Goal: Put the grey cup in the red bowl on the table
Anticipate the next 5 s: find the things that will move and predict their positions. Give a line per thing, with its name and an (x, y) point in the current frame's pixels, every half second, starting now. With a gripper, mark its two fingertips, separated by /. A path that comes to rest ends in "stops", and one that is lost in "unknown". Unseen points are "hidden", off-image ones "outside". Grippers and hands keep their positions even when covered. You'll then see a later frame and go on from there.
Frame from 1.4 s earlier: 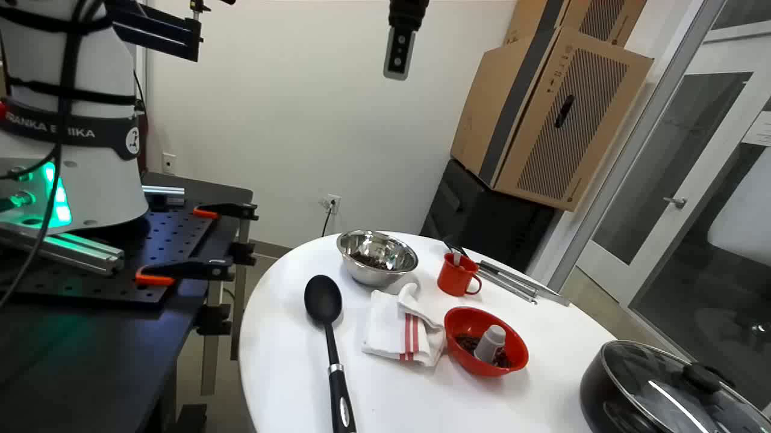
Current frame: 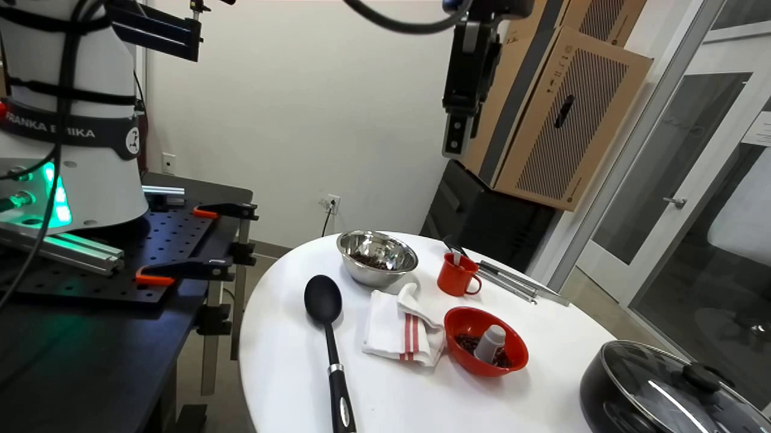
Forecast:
gripper: (453, 158)/(465, 139) (455, 233)/(464, 208) (505, 267)/(504, 241) (503, 285)/(507, 260) (503, 285)/(506, 260) (494, 293)/(496, 267) (500, 322)/(500, 294) (509, 338)/(507, 309) (510, 340)/(506, 311) (508, 346)/(505, 317) (499, 343)/(497, 315)

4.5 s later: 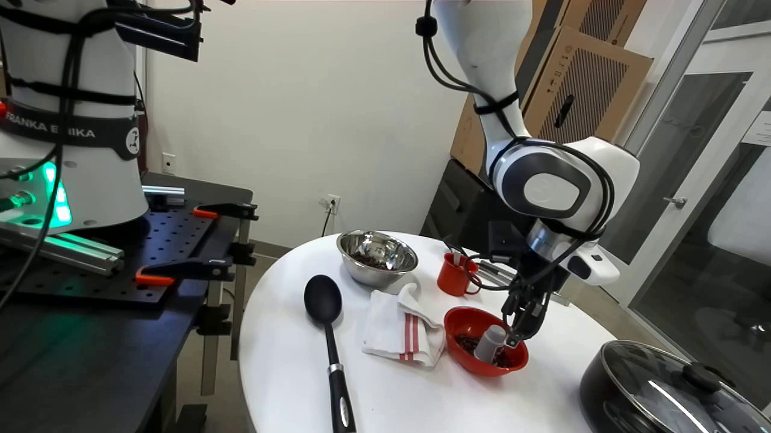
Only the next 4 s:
small grey cup: (489, 344) (489, 344) (491, 342) (495, 338) (510, 325) (517, 329) (486, 370) (464, 391) (457, 398)
gripper: (508, 346)/(505, 316) (500, 343)/(498, 315) (493, 341)/(492, 325) (493, 338)/(492, 328) (516, 305)/(514, 295) (525, 313)/(523, 301) (488, 355)/(491, 343) (452, 381)/(458, 370) (453, 387)/(469, 366)

